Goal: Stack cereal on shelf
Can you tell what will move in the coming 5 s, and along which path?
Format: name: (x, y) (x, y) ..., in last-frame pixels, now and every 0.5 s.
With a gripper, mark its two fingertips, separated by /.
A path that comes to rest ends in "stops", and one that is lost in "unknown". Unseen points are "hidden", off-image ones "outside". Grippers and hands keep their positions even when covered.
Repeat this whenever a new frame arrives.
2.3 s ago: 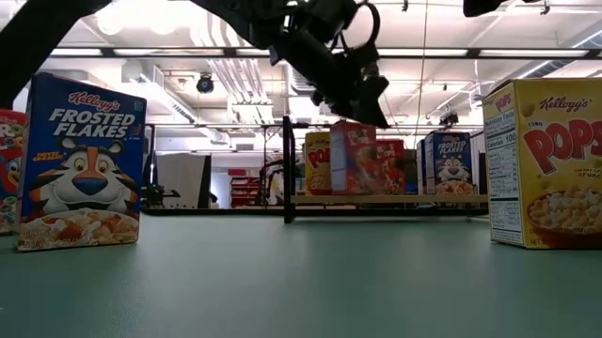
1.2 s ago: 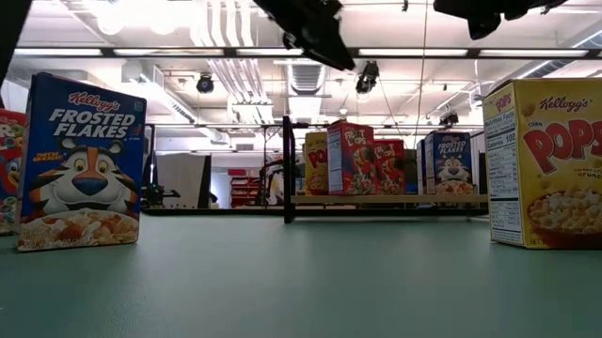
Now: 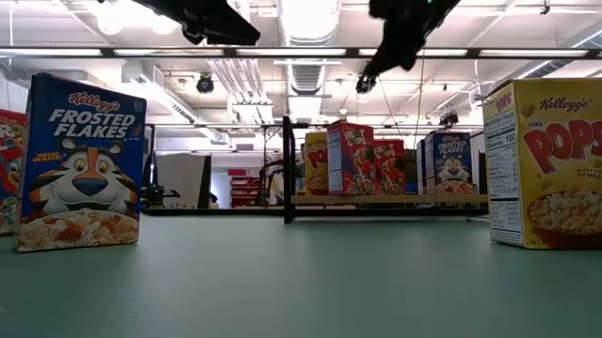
red Froot Loops cereal box: (351, 158) (351, 158) (351, 158) (351, 158) (352, 158) (356, 156) (366, 153) (380, 153) (385, 156) (385, 161) (385, 163)
robot's left gripper: (254, 42)/(257, 37) (251, 51)/(253, 47) (249, 55)/(251, 51) stops
robot's right gripper: (367, 75)/(367, 75) (349, 108)/(349, 108) (358, 123)/(356, 127) (358, 128)/(351, 132) (362, 141)/(354, 145) (363, 141)/(358, 144) (374, 128)/(371, 131) (390, 135)/(392, 138) (390, 140)/(392, 143) (390, 146)/(393, 147) (389, 147)/(392, 149)

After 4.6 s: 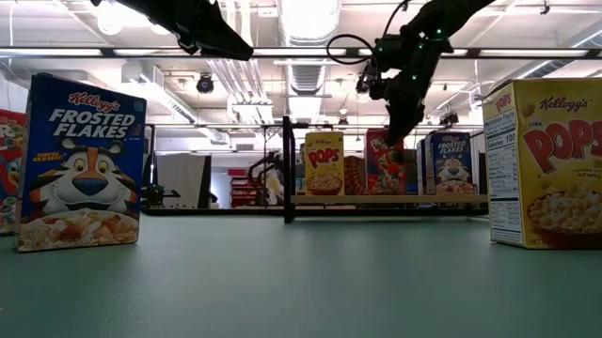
robot's right gripper: (390, 146)/(392, 147) (390, 147)/(392, 149) (389, 147)/(392, 149) (390, 136)/(395, 140) (388, 120)/(395, 121) (401, 125)/(401, 125) (401, 137)/(401, 137) (401, 140)/(401, 140) (397, 142)/(397, 142) (394, 141)/(394, 141) (395, 135)/(395, 135)

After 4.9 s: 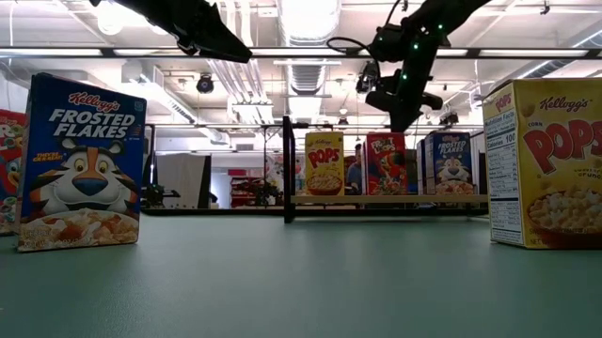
robot's right gripper: (394, 138)/(394, 138) (388, 111)/(388, 111) (399, 133)/(399, 133) (404, 137)/(404, 137) (404, 139)/(404, 139) (394, 144)/(394, 144) (378, 145)/(378, 145) (376, 143)/(376, 143) (372, 108)/(372, 108) (395, 67)/(395, 67) (463, 32)/(453, 51)

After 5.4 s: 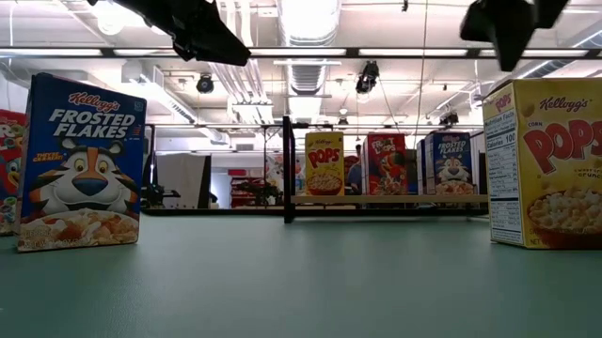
yellow Corn Pops cereal box: (552, 163) (552, 163) (551, 163) (550, 163) (549, 163) (547, 161) (545, 159) (483, 146) (406, 131) (368, 143) (372, 153)
robot's right gripper: (552, 25)/(513, 68) (581, 54)/(536, 87) (586, 83)/(540, 110) (582, 96)/(544, 117) (575, 97)/(543, 116) (574, 97)/(542, 116) (565, 93)/(540, 109) (538, 83)/(519, 98) (399, 78)/(395, 82) (374, 117)/(373, 118) (376, 128)/(375, 128)

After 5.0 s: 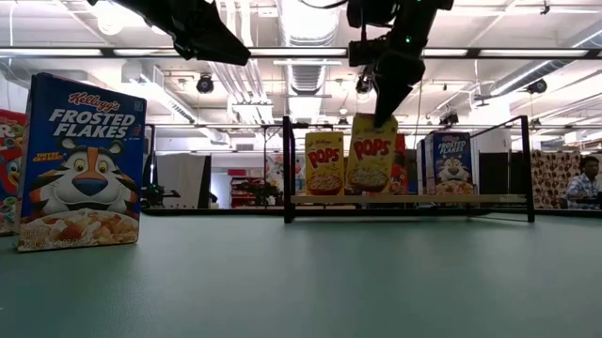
yellow Corn Pops cereal box: (372, 153) (374, 158) (374, 158) (373, 159) (370, 159) (365, 159) (345, 160) (329, 160) (323, 160) stops
robot's right gripper: (376, 128)/(375, 128) (376, 131)/(374, 131) (375, 130)/(374, 127) (381, 102)/(382, 103) (411, 133)/(411, 132) (386, 149)/(386, 149) (371, 149)/(371, 149) (351, 145)/(351, 145) (346, 157)/(346, 156) (350, 146)/(350, 146) (332, 139)/(332, 139)

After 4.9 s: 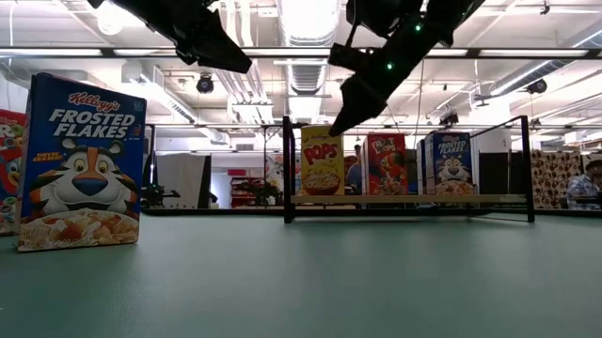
robot's left gripper: (246, 70)/(248, 66) (246, 70)/(248, 66) (247, 69)/(249, 64) (247, 68)/(249, 64) (247, 68)/(249, 64) (247, 68)/(249, 64) (247, 68)/(249, 64) (240, 74)/(242, 68) (212, 46)/(206, 31) (174, 51)/(162, 33) (123, 78)/(104, 44)
robot's right gripper: (330, 136)/(330, 136) (337, 139)/(337, 139) (316, 114)/(317, 114) (307, 108)/(307, 108) (315, 128)/(315, 128) (317, 126)/(317, 126) (321, 105)/(321, 105) (330, 57)/(330, 58) (357, 29)/(357, 29) (409, 49)/(409, 49) (425, 69)/(425, 69)

